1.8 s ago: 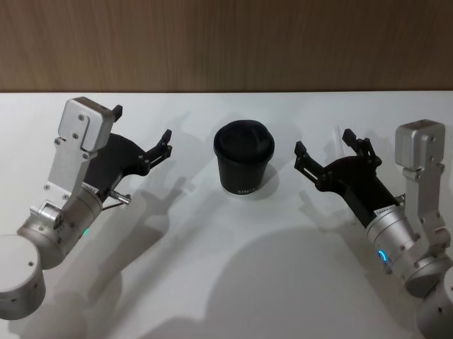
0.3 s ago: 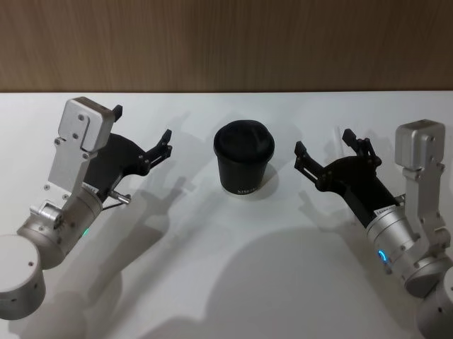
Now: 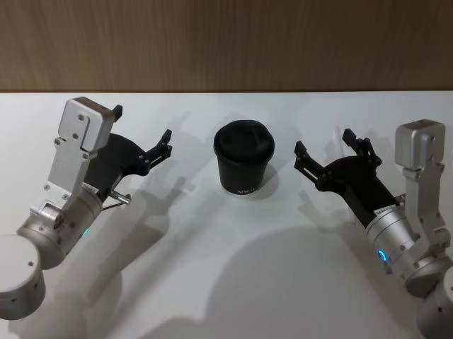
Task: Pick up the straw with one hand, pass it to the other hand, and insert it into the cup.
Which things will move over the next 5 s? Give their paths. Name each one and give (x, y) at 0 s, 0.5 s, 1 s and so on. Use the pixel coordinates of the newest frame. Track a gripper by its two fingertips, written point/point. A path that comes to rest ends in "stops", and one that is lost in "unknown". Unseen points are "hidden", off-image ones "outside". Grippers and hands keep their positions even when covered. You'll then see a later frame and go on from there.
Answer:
white straw: (345, 173) (345, 173) (345, 173) (345, 173) (345, 173) (345, 173) (345, 173) (344, 173) (343, 173) (338, 171) (339, 147)
right gripper: (299, 144)/(348, 132) (304, 142)/(352, 131) (326, 146)/(373, 139) (323, 158)/(369, 151) (321, 165)/(366, 160) (320, 170)/(365, 164) (319, 174)/(364, 169) (322, 177)/(360, 173) (330, 178)/(352, 175) (339, 177)/(346, 176) (344, 158)/(348, 157)

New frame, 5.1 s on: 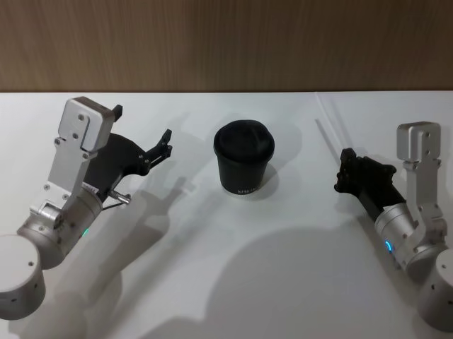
white straw: (340, 140) (327, 103) (297, 73) (266, 55) (246, 53) (235, 52) (232, 51) stops
left gripper: (119, 107)/(168, 131) (119, 107)/(168, 131) (119, 107)/(168, 131) (119, 107)/(168, 131) (119, 107)/(168, 131) (124, 105)/(173, 129) (129, 98)/(177, 120) (130, 88)/(174, 105) (138, 73)/(174, 81) (164, 49)/(191, 51) (186, 31)/(208, 28)
right gripper: (345, 152)/(350, 151) (335, 118)/(340, 117) (308, 90)/(314, 88) (280, 73)/(286, 69) (260, 71)/(266, 67) (251, 70)/(256, 66) stops

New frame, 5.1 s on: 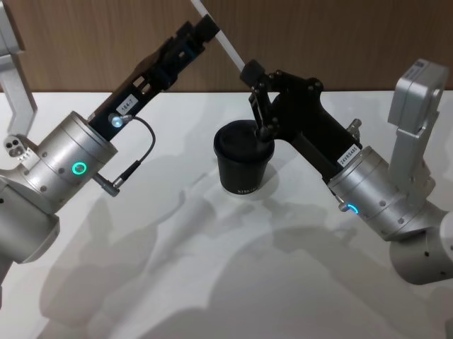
white straw: (231, 51) (231, 51) (231, 51) (230, 51) (228, 50) (227, 51) (222, 49) (205, 47) (196, 52) (199, 62) (202, 67)
left gripper: (189, 28)/(210, 25) (204, 28)/(225, 24) (209, 30)/(228, 24) (213, 31)/(225, 27) (217, 32)/(220, 29) (218, 34)/(221, 32) (216, 37)/(220, 37) (205, 39)/(209, 43) (196, 46)/(200, 49) (201, 60)/(204, 63) (205, 67)/(208, 70)
right gripper: (247, 71)/(253, 66) (247, 71)/(253, 66) (247, 71)/(253, 66) (247, 71)/(253, 66) (245, 72)/(254, 65) (233, 77)/(260, 57) (224, 83)/(268, 50) stops

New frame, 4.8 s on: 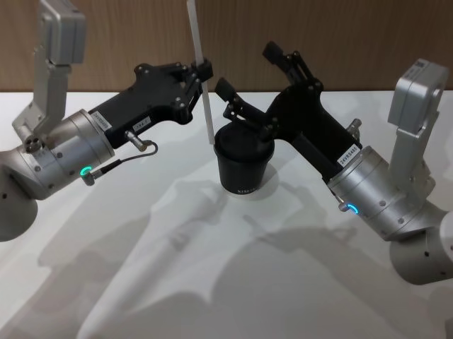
white straw: (201, 69) (205, 65) (208, 61) (212, 60) (216, 70) (220, 95) (223, 119) (224, 129) stops
left gripper: (203, 68)/(207, 71) (207, 65)/(210, 69) (210, 62)/(214, 66) (214, 62)/(218, 65) (218, 61)/(223, 67) (218, 60)/(230, 69) (219, 58)/(236, 72) (213, 54)/(243, 77) (202, 51)/(243, 78) (196, 48)/(241, 76) (195, 47)/(241, 75)
right gripper: (222, 85)/(270, 48) (222, 85)/(270, 48) (222, 85)/(270, 48) (222, 85)/(270, 48) (222, 85)/(270, 48) (222, 85)/(270, 48) (222, 85)/(270, 48) (222, 85)/(270, 48) (230, 76)/(280, 45) (238, 69)/(289, 45) (242, 69)/(293, 48)

